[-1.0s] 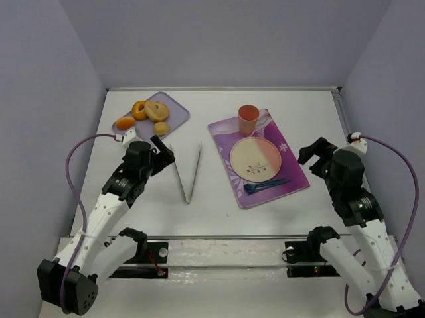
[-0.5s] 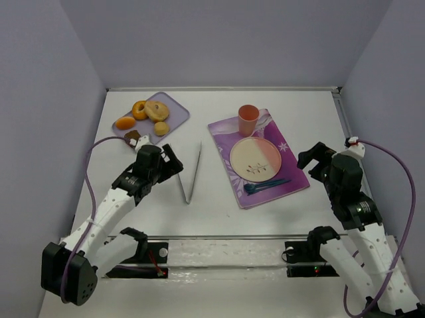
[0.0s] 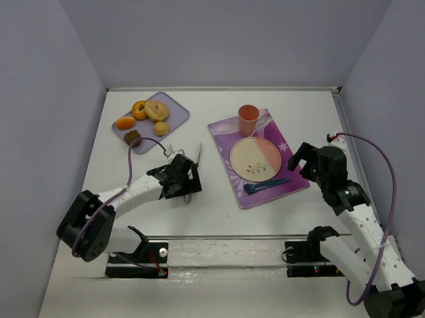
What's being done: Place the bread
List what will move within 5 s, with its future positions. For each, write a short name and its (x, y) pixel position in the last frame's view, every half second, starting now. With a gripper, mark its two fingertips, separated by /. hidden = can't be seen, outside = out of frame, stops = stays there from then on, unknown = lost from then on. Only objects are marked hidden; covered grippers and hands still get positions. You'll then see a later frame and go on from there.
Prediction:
metal tongs: (187, 172) (188, 171) (191, 165) (179, 143) (163, 135) (162, 133) (162, 134) (176, 137) (230, 159) (247, 167) (224, 155)
small round yellow bun: (161, 129) (161, 129) (161, 129) (161, 129) hidden hidden hidden (181, 120) (240, 145) (260, 163) (259, 163)
robot's left gripper: (178, 193)/(198, 188) (180, 179)/(200, 175) (186, 170)/(197, 169) (174, 149)/(186, 146) (156, 142)/(170, 138) (155, 140)/(169, 136) (158, 141)/(168, 139) (170, 135)/(180, 132) (230, 166)/(240, 168) (239, 169)/(253, 173) (224, 155)/(239, 157)

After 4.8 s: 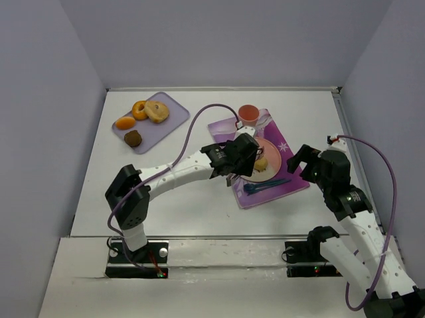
metal tongs: (244, 162) (199, 146) (175, 145) (150, 144) (139, 142) (153, 142) (192, 153) (224, 163) (231, 163) (225, 158) (192, 158)
dark brown croissant: (133, 138) (133, 138) hidden hidden hidden (175, 120) (208, 135) (244, 150) (249, 152) stops
robot's left gripper: (236, 165)/(249, 169) (193, 150)/(207, 148) (133, 162)/(145, 153) (135, 152)/(146, 145) (138, 148)/(142, 145) (139, 140)/(144, 136) (194, 157)/(200, 157) (222, 163)/(228, 164) (224, 163)/(235, 165) (221, 160)/(233, 163) (188, 152)/(202, 149)

